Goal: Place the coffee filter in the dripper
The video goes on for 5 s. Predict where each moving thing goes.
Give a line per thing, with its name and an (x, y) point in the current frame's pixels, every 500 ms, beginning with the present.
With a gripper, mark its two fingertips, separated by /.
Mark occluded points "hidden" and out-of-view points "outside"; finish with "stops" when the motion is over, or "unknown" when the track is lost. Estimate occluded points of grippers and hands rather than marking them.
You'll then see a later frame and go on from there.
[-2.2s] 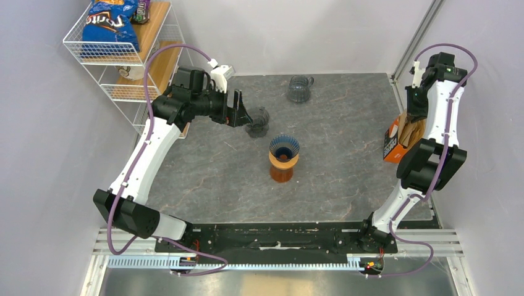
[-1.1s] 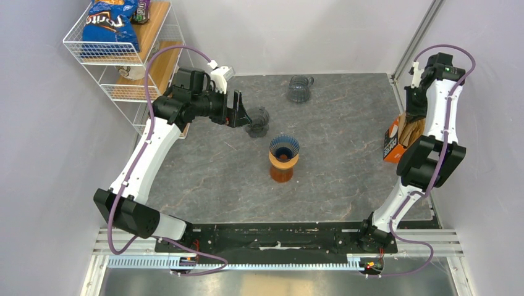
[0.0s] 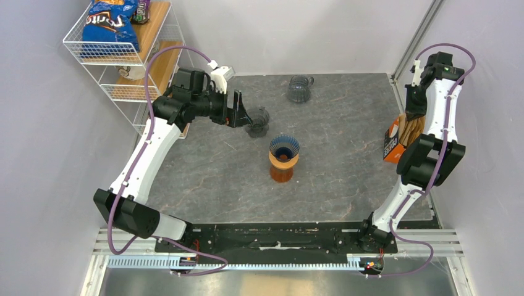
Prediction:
brown paper coffee filter: (406, 127) (406, 127) (406, 127) (406, 127) (406, 127) (406, 123) (407, 112) (363, 104) (319, 101) (308, 103) (306, 101)
robot's left gripper: (236, 117)/(252, 122) (236, 117)/(252, 122) (236, 117)/(252, 122) (236, 117)/(252, 122) (236, 117)/(252, 122) (236, 117)/(252, 122) (235, 118)/(251, 122) (237, 102)/(252, 111) (266, 102)/(274, 114) (287, 95)/(302, 113) (290, 96)/(304, 113)
robot's right gripper: (409, 119)/(409, 119) (410, 120)/(411, 121) (409, 121)/(409, 121) (408, 123)/(410, 124) (406, 121)/(408, 122) (406, 122)/(406, 122) (410, 110)/(410, 110) (390, 88)/(390, 88) (326, 106)/(326, 106) (310, 105)/(310, 105) (308, 103)/(308, 103)

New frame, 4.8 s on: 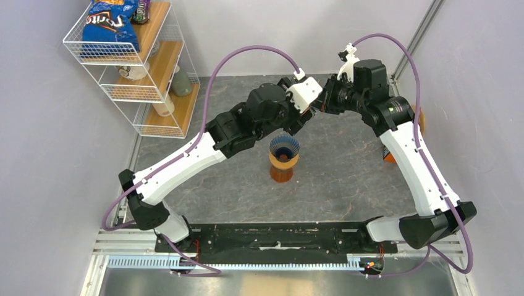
brown paper coffee filter: (306, 101) (306, 100) (306, 98) (306, 97) (305, 97) (302, 98) (298, 111) (290, 122) (288, 132) stops
robot's left gripper: (291, 97)/(306, 114) (290, 96)/(303, 112) (286, 93)/(297, 105) (288, 96)/(296, 106) (291, 98)/(291, 98) (289, 94)/(294, 97) (241, 95)/(258, 124) (259, 117)/(265, 145) (272, 127)/(273, 145) (272, 136)/(272, 136) (270, 141)/(270, 141)
robot's right gripper: (309, 103)/(309, 103) (306, 102)/(306, 102) (306, 102)/(306, 102) (302, 103)/(302, 103) (300, 101)/(305, 103) (301, 102)/(301, 102) (297, 111)/(297, 111) (287, 131)/(287, 131) (283, 144)/(283, 144) (283, 145)/(285, 141) (292, 133)/(295, 131)

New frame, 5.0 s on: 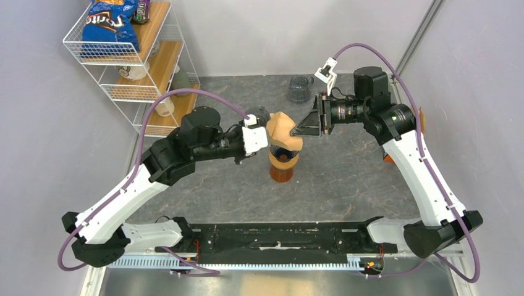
brown paper coffee filter: (283, 132) (283, 133) (284, 143) (286, 152) (287, 155) (287, 157) (287, 156) (286, 152) (285, 149) (292, 144) (294, 138)
robot's left gripper: (271, 143)/(271, 143) (272, 147)/(272, 147) (272, 152)/(272, 152) (273, 159)/(273, 159) (268, 152)/(269, 167) (272, 160)/(272, 160) (272, 144)/(275, 172) (277, 144)/(280, 162) (277, 150)/(278, 160) (240, 132)/(251, 152) (235, 143)/(247, 159)
robot's right gripper: (291, 132)/(294, 129) (292, 128)/(292, 128) (288, 135)/(291, 128) (281, 144)/(281, 144) (283, 144)/(283, 144) (282, 142)/(282, 142) (283, 142)/(283, 142) (283, 144)/(283, 144) (283, 144)/(283, 144) (300, 136)/(300, 136) (298, 133)/(298, 133)

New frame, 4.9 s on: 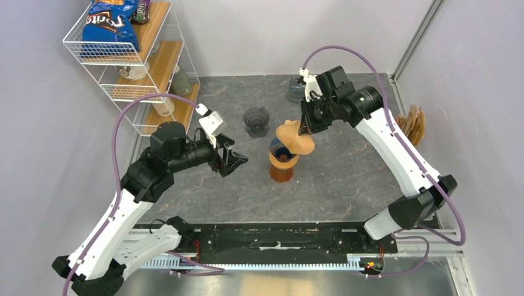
brown paper coffee filter: (295, 137) (288, 140) (284, 145) stops
robot's left gripper: (235, 142)/(247, 158) (237, 143)/(249, 158) (244, 140)/(256, 153) (261, 138)/(270, 140) (264, 142)/(272, 142) (266, 142)/(272, 142) (266, 144)/(271, 144) (264, 139)/(275, 140) (232, 112)/(243, 112) (194, 112)/(206, 105) (152, 96)/(163, 86)
robot's right gripper: (299, 133)/(299, 133) (293, 135)/(293, 135) (285, 137)/(297, 133) (299, 139)/(305, 137) (297, 140)/(301, 139) (297, 142)/(299, 141) (297, 143)/(299, 143) (293, 139)/(300, 137) (297, 135)/(309, 120) (262, 203)/(249, 181) (268, 198)/(254, 185)

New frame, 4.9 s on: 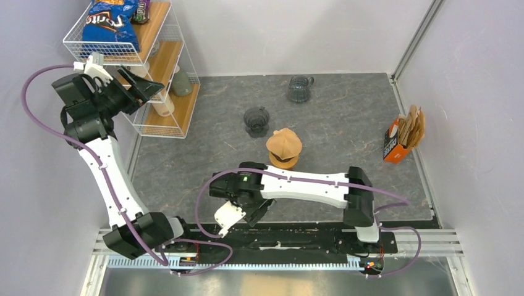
brown paper coffee filter: (284, 143) (284, 143) (285, 142) (293, 134) (306, 123) (321, 113) (327, 110) stops
blue dripper on amber carafe: (283, 159) (283, 159) (285, 157) (291, 150) (304, 139) (317, 130) (322, 128) stops
robot's left gripper: (151, 95)/(163, 85) (157, 100)/(167, 90) (157, 99)/(167, 90) (158, 100)/(168, 90) (159, 101)/(169, 91) (160, 101)/(169, 91) (169, 104)/(179, 96) (213, 115)/(227, 118) (254, 94)/(265, 95) (256, 96)/(267, 97) (276, 80)/(283, 80)
robot's right gripper: (268, 201)/(253, 187) (283, 191)/(272, 182) (283, 184)/(271, 174) (287, 173)/(276, 163) (299, 163)/(288, 153) (312, 152)/(303, 141) (313, 150)/(303, 138) (296, 141)/(295, 121) (342, 91)/(359, 84) (352, 60)/(363, 63) (351, 69)/(363, 73)

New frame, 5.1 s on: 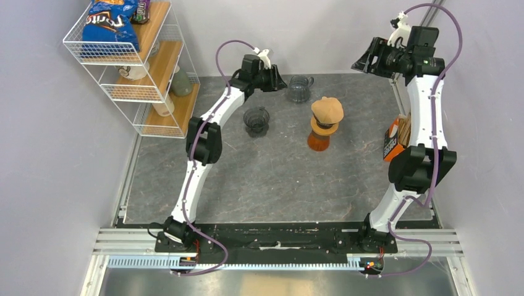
ribbed glass pitcher with handle: (300, 89) (300, 89) (300, 89) (300, 89) (300, 89) (303, 93) (295, 102) (284, 117) (280, 130) (276, 151) (276, 169)
robot's left gripper: (281, 86)/(287, 86) (289, 82)/(293, 82) (288, 85)/(292, 85) (291, 83)/(292, 83) (291, 83)/(292, 83) (295, 85)/(295, 85) (285, 94)/(285, 94) (275, 106)/(275, 106) (270, 118)/(270, 118) (265, 142)/(265, 142) (266, 161)/(266, 161)
robot's right gripper: (353, 67)/(366, 70) (351, 77)/(364, 80) (350, 79)/(363, 81) (351, 80)/(364, 83) (352, 80)/(365, 83) (353, 81)/(367, 84) (352, 81)/(365, 84) (352, 81)/(365, 83) (352, 82)/(365, 84) (352, 83)/(365, 86) (350, 88)/(363, 91)

